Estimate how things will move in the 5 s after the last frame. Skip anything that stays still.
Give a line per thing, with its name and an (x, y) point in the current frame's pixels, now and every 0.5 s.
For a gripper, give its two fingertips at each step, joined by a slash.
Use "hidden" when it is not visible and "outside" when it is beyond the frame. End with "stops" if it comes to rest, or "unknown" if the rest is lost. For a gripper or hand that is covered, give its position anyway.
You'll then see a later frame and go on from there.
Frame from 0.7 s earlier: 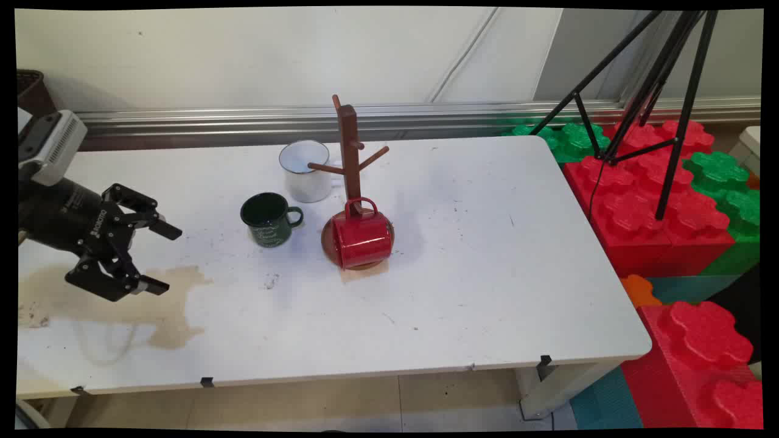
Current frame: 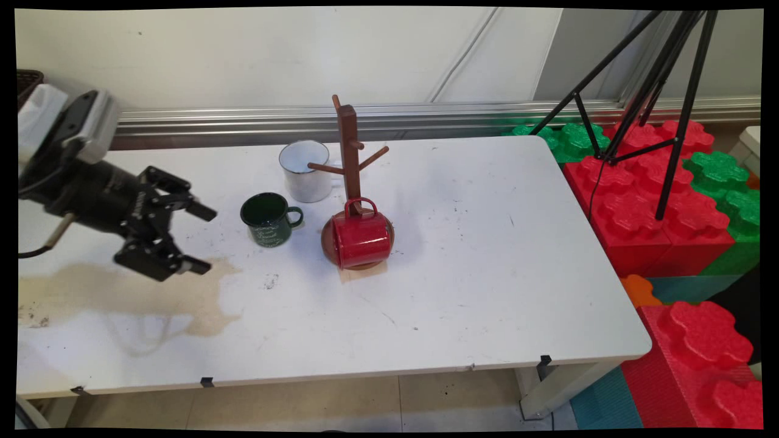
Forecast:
black robot gripper: (208, 268)/(215, 217) (251, 265)/(250, 218) (293, 263)/(285, 220) (322, 265)/(307, 226) (341, 270)/(321, 234) (357, 272)/(335, 239) (373, 273)/(346, 241) (380, 269)/(358, 246) (376, 261)/(366, 253) (368, 259)/(363, 253) (369, 264)/(364, 257)

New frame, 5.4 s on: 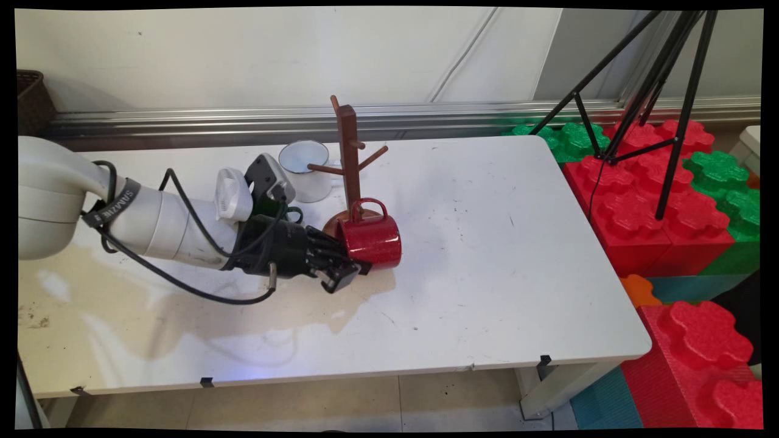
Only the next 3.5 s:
red mug: (370, 240) (361, 252) (322, 256) (264, 251) (207, 248) (175, 236) (166, 232) (160, 237)
black robot gripper: (370, 268)/(365, 260) (356, 281)/(355, 273) (311, 285)/(312, 276) (247, 279)/(249, 270) (189, 272)/(194, 264) (158, 258)/(163, 250) (148, 252)/(154, 243) (139, 255)/(146, 246)

